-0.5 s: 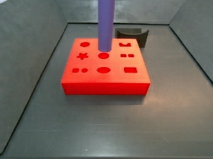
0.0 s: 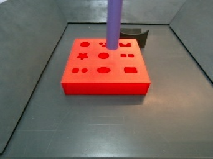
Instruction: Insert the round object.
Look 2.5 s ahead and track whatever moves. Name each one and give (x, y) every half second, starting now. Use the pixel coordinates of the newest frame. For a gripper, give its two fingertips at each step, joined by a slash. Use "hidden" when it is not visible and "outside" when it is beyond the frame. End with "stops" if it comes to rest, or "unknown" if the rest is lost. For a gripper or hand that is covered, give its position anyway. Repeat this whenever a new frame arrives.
purple cylinder peg: (114, 19) (106, 20) (103, 23) (103, 28) (105, 34) (103, 41)
robot gripper: outside outside outside (97, 5)/(112, 4) (99, 14)/(112, 11) (97, 23)/(110, 19)

